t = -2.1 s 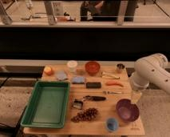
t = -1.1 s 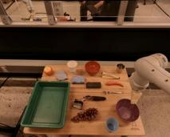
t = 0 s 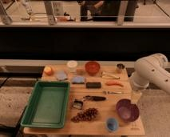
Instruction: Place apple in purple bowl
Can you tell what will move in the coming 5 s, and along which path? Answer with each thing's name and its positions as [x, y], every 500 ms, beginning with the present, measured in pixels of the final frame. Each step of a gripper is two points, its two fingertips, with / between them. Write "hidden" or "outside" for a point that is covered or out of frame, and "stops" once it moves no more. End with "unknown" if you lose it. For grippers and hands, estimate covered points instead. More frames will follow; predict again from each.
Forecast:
robot's right gripper: [133, 100]/[128, 81] [133, 100]/[128, 81] [133, 100]/[128, 81] [133, 100]/[128, 81] [133, 100]/[128, 81] [133, 100]/[128, 81] [133, 100]/[128, 81] [127, 101]/[122, 81] [126, 101]/[119, 81] [118, 100]/[111, 81] [112, 99]/[104, 80]

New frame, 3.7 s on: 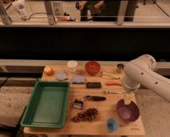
robot's right gripper: [127, 101]/[120, 81] [122, 100]/[115, 81] [117, 100]/[110, 81] [110, 99]/[103, 80] [103, 97]/[95, 79] [99, 97]/[91, 79] [95, 96]/[87, 79] [88, 94]/[80, 77] [84, 94]/[76, 77] [82, 93]/[73, 77] [79, 92]/[70, 76]

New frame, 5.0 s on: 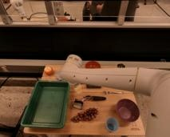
robot's right gripper: [79, 92]/[70, 76] [81, 87]/[73, 71] [78, 82]/[71, 66] [72, 79]/[64, 64] [68, 76]/[60, 62] [63, 76]/[54, 62] [62, 75]/[53, 62] [61, 75]/[52, 63] [58, 76]/[49, 64] [60, 76]/[51, 64] [60, 76]/[51, 64]

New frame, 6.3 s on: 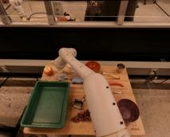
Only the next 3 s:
robot's right gripper: [58, 75]/[48, 64] [56, 74]/[46, 63] [55, 74]/[45, 63] [54, 74]/[44, 63] [52, 73]/[42, 63] [50, 74]/[42, 65] [48, 72]/[44, 68]

